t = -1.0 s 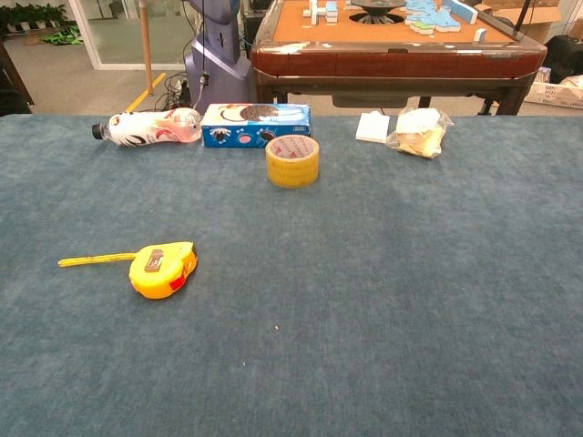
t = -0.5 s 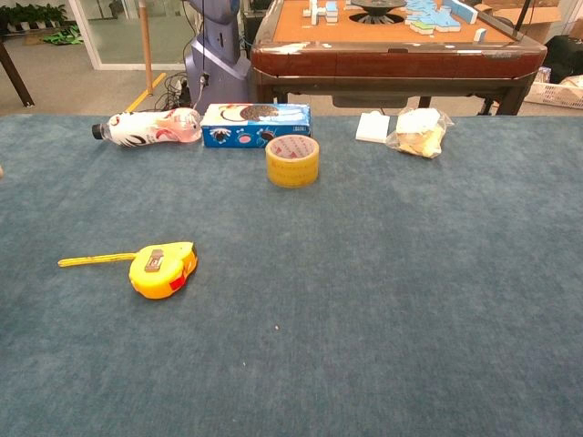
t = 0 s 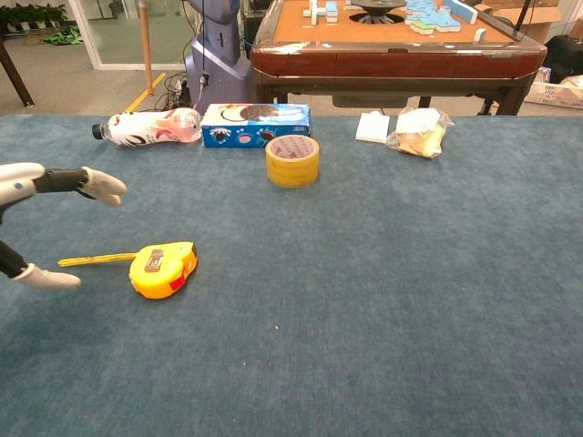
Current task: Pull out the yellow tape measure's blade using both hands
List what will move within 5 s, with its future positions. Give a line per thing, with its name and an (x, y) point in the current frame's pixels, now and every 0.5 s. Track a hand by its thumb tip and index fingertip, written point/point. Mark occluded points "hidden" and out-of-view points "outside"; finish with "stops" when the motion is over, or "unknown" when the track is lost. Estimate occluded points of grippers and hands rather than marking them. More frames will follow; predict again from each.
yellow tape measure: (162, 269) (162, 269) (164, 262) (164, 255) (164, 252) (163, 253) (160, 256) (157, 259) (157, 260) (157, 231) (176, 176)
left robot hand: (79, 282)/(125, 189) (149, 295)/(190, 205) (155, 287)/(187, 206) (149, 277)/(177, 213) (149, 276)/(184, 216) (146, 286)/(190, 227) (139, 290)/(178, 237) (140, 288)/(174, 240) (145, 286)/(172, 241) (148, 257)/(170, 209) (170, 205)/(188, 149)

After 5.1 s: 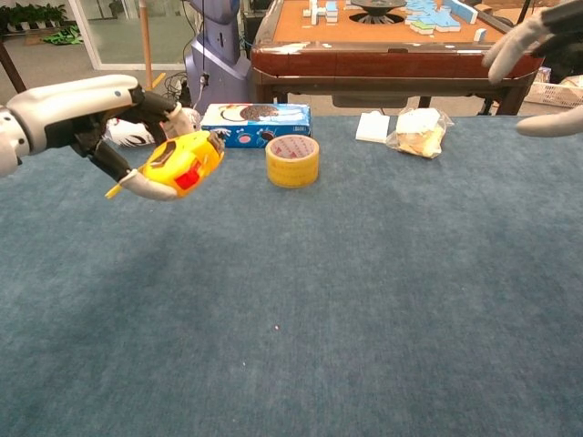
yellow tape measure: (181, 164) (209, 131) (224, 125) (222, 123) (225, 122) (222, 123) (211, 126) (206, 131) (207, 136) (187, 151) (142, 181)
left robot hand: (176, 194)/(193, 136) (204, 164)/(216, 104) (220, 159)/(229, 98) (218, 157)/(228, 96) (222, 155)/(231, 94) (219, 155)/(229, 95) (209, 158)/(219, 98) (204, 163)/(214, 103) (205, 167)/(215, 108) (183, 180)/(194, 125) (136, 209)/(153, 158)
right robot hand: (518, 127)/(493, 80) (378, 125)/(368, 92) (305, 121)/(300, 90) (280, 120)/(275, 90) (265, 125)/(261, 90) (263, 131)/(259, 96) (270, 128)/(269, 101) (274, 121)/(280, 105) (279, 114)/(286, 103) (310, 99)/(315, 90) (386, 62)/(390, 51)

